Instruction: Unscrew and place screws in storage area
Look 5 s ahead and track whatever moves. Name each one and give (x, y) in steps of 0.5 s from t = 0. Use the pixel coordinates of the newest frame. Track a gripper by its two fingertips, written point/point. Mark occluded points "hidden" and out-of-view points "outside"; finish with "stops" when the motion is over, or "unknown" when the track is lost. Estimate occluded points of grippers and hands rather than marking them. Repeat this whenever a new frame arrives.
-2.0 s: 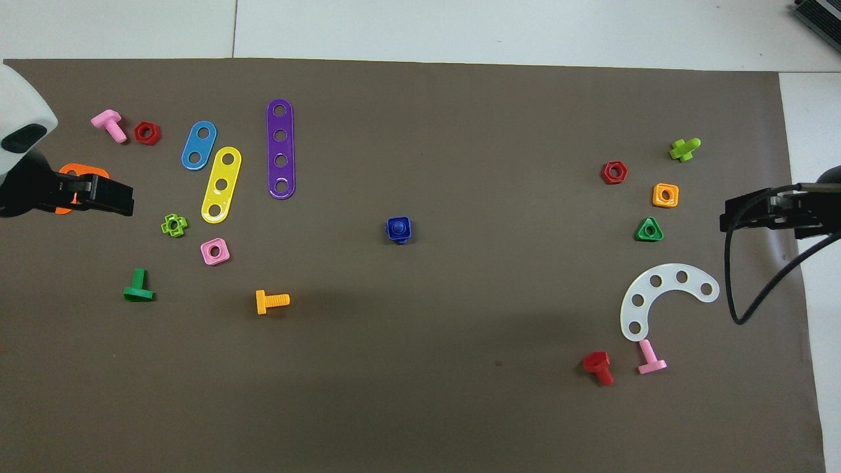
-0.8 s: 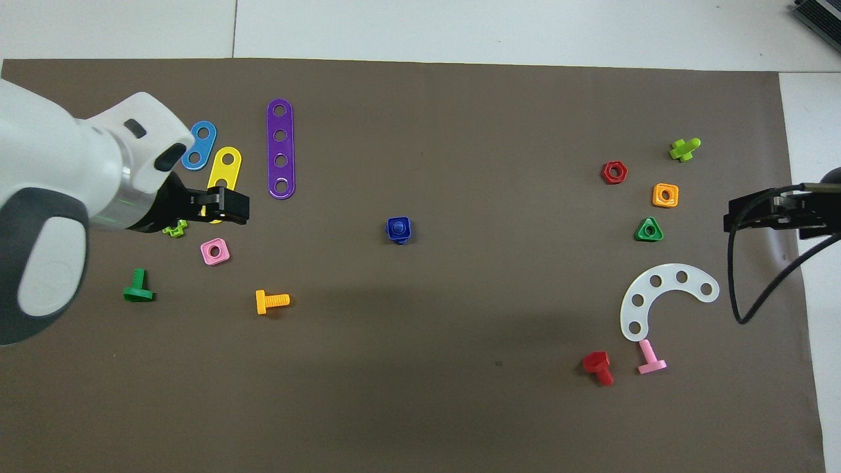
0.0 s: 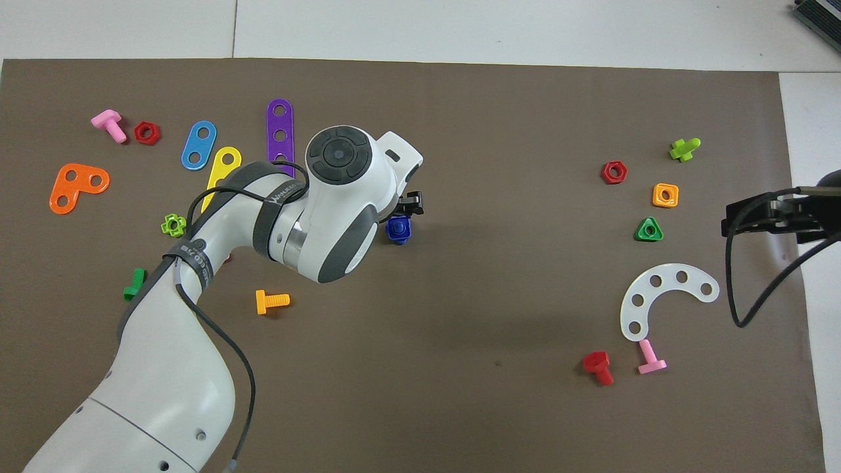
blue square nut: (398, 229) (398, 229) (398, 229) hidden (398, 229) hidden hidden hidden hidden (273, 193) (265, 223)
robot's left gripper: (405, 209)/(363, 213) (410, 215)/(371, 219) (417, 226)/(379, 229) (415, 229)/(380, 230) (414, 223)/(379, 223) (410, 224)/(381, 225) (407, 225)/(382, 225) (405, 220)/(382, 220) (355, 183)/(330, 184) (266, 200)/(242, 198) (268, 224)/(229, 219)
robot's right gripper: (801, 233)/(729, 227) (799, 237)/(727, 232) (799, 238)/(727, 233) (798, 241)/(727, 236) (800, 243)/(728, 239) (801, 243)/(730, 240) (800, 245)/(729, 242) (800, 248)/(729, 244) (799, 238)/(728, 235) (669, 207)/(603, 201) (456, 199)/(406, 191)

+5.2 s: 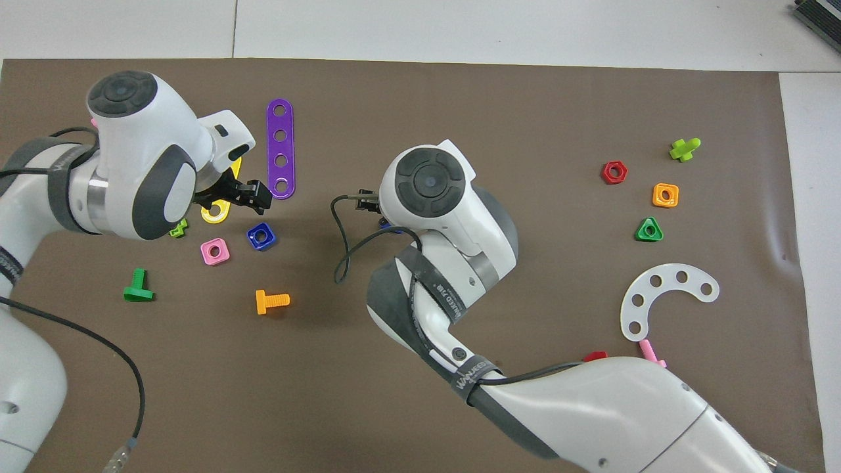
blue triangular-head screw: (392, 222) hidden hidden hidden hidden hidden hidden (581, 197) (613, 225) stops
robot's left gripper: (258, 207)/(209, 202) (139, 188)/(81, 185) (92, 217)/(21, 213) (96, 234)/(22, 228) (94, 227)/(20, 222) stops
robot's right gripper: (426, 210)/(379, 205) (414, 208)/(384, 208) (414, 217)/(388, 217) (407, 212)/(385, 213) (404, 213)/(388, 213) (406, 207)/(397, 207) (562, 166)/(551, 167) (624, 197)/(614, 198) (624, 213)/(615, 213) (627, 211)/(612, 212) (700, 182)/(645, 177)

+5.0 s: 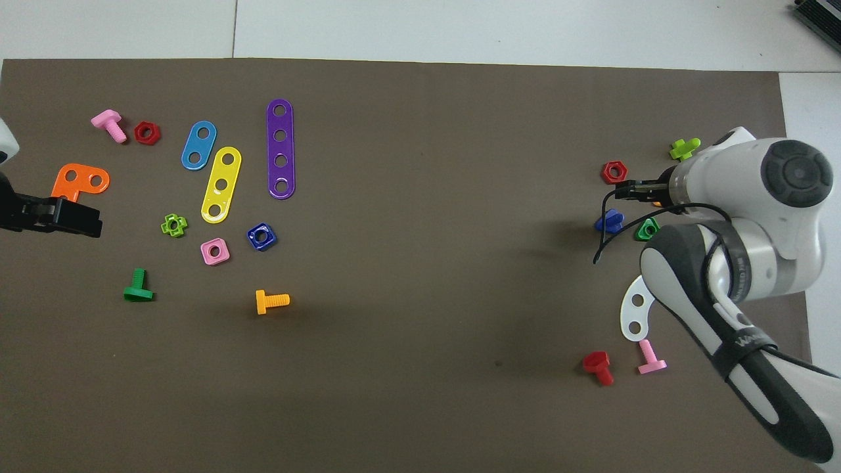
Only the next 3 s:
robot's right gripper: (703, 181)/(647, 175) (798, 213)/(728, 196) (834, 227)/(758, 209) (835, 232)/(758, 214) outside/(765, 220) (838, 240)/(760, 227) (828, 239)/(749, 228)

